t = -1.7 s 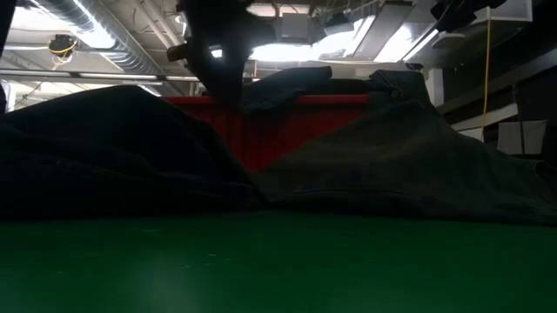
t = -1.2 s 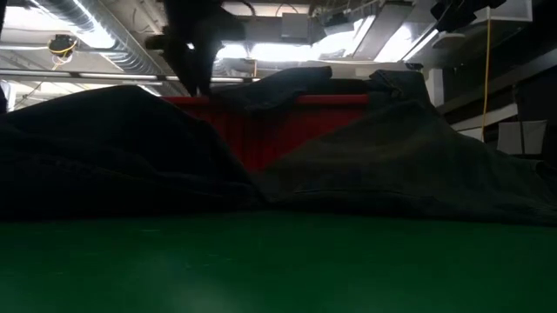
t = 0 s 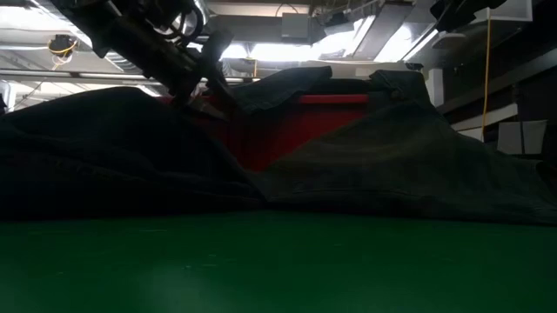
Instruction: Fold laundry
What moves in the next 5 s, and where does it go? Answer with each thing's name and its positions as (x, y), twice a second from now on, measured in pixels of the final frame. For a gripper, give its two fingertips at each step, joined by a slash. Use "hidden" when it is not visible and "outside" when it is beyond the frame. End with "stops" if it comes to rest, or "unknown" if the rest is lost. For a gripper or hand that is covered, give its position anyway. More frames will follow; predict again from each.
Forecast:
dark blue jeans: (283, 161) (283, 161) (283, 161) (282, 154) (280, 146) (280, 148) (278, 146) stops
left gripper: (177, 113)/(239, 118) (175, 111)/(240, 114) (174, 109)/(241, 109) (198, 65)/(241, 65) (228, 10)/(240, 10) outside outside outside outside outside outside
right gripper: outside outside outside outside (419, 19)/(435, 40) (416, 94)/(451, 113) (437, 170)/(470, 178) (448, 176)/(478, 183) (459, 183)/(487, 187) (469, 178)/(497, 180) (476, 154)/(509, 157)

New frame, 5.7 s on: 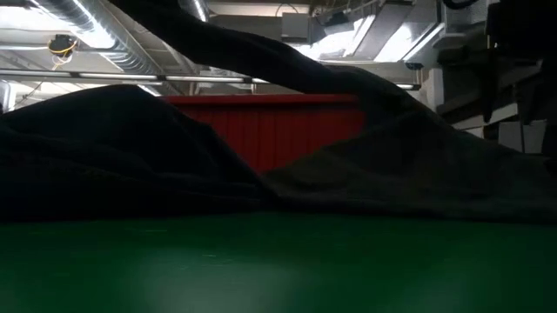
dark blue jeans: (275, 145) (272, 144) (270, 145) (273, 151) (277, 155) (277, 155) (277, 155) (265, 154) (248, 146) stops
left gripper: outside outside outside outside (96, 45)/(111, 38) (115, 103)/(139, 97) (122, 111)/(139, 108) (122, 111)/(136, 110) (100, 109)/(115, 109) (48, 100)/(63, 100) (22, 96)/(39, 96)
right gripper: (486, 122)/(527, 125) (482, 120)/(526, 124) (479, 116)/(521, 121) (471, 107)/(507, 114) (473, 106)/(512, 111) (486, 155)/(520, 153) (489, 187)/(517, 190) (527, 191)/(544, 193) outside outside outside

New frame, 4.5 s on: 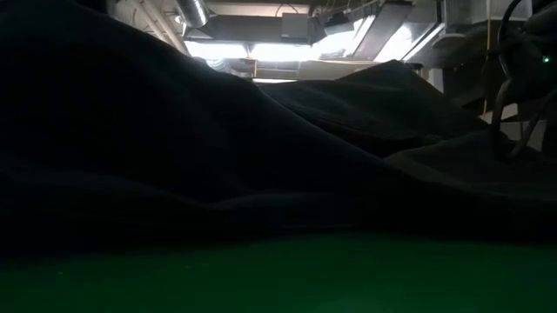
dark blue jeans: (248, 146) (248, 146) (248, 146) (256, 141) (264, 136) (279, 133) (326, 137) (310, 142) (294, 147) (278, 151) (273, 152)
left gripper: (48, 100)/(63, 100) (22, 96)/(39, 96) (35, 91)/(52, 91) (61, 79)/(77, 79) (88, 66)/(102, 66) (121, 56)/(134, 55) (184, 50)/(193, 47) (136, 77)/(147, 75) (88, 104)/(100, 103) (39, 130)/(54, 130) (44, 114)/(64, 114)

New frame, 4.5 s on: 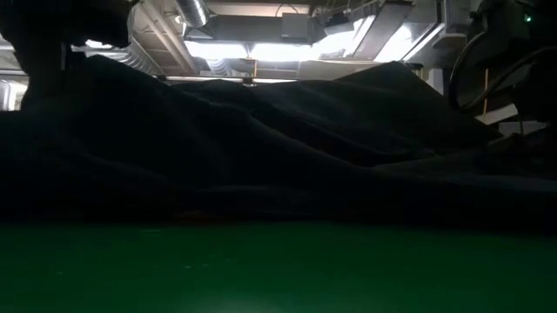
dark blue jeans: (278, 151) (273, 152) (268, 152) (265, 152) (265, 152) (258, 150) (253, 147) stops
left gripper: (39, 130)/(54, 130) (44, 114)/(64, 114) (48, 97)/(74, 97) (70, 101)/(97, 101) (120, 138)/(141, 138) (133, 152)/(152, 152) (122, 152)/(141, 152) (110, 149)/(130, 149) (98, 144)/(120, 144) (96, 143)/(117, 143) (92, 133)/(117, 133)

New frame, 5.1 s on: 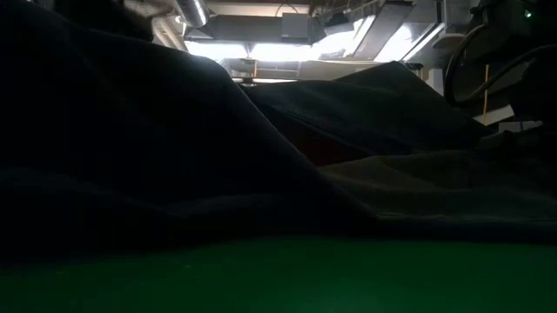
dark blue jeans: (251, 146) (251, 146) (251, 146) (256, 143) (269, 136) (283, 129) (271, 133) (259, 137) (253, 142) (255, 148) (256, 154)
left gripper: (91, 130)/(117, 130) (81, 117)/(106, 117) (71, 104)/(94, 104) (75, 83)/(96, 83) (101, 50)/(119, 50) (126, 17)/(142, 17) outside outside outside outside outside
right gripper: (537, 187)/(554, 189) (536, 186)/(554, 188) (536, 186)/(554, 187) (535, 185)/(554, 187) outside outside outside outside (373, 211)/(406, 209) (391, 216)/(417, 215) (409, 221)/(427, 220)

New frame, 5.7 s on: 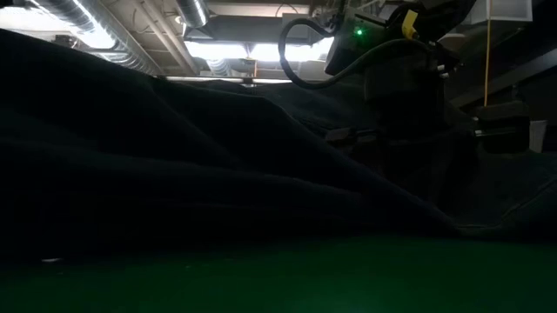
dark blue jeans: (259, 159) (271, 166) (279, 170) (280, 171) (280, 171) (280, 171) (280, 171) (280, 163) (295, 140) (295, 133) (274, 150)
left gripper: outside outside outside outside (2, 100)/(21, 106) (2, 133)/(20, 136) (2, 165)/(18, 166) (41, 163)/(57, 163) (106, 104)/(120, 104) (112, 74)/(127, 74) (65, 100)/(83, 100)
right gripper: (416, 223)/(432, 223) (436, 223)/(452, 223) (450, 223)/(466, 223) (453, 223)/(468, 223) (453, 223)/(468, 223) (453, 223)/(468, 223) (453, 223)/(468, 223) (466, 222)/(481, 222) (467, 196)/(482, 196) (471, 171)/(486, 171) (487, 172)/(503, 172)

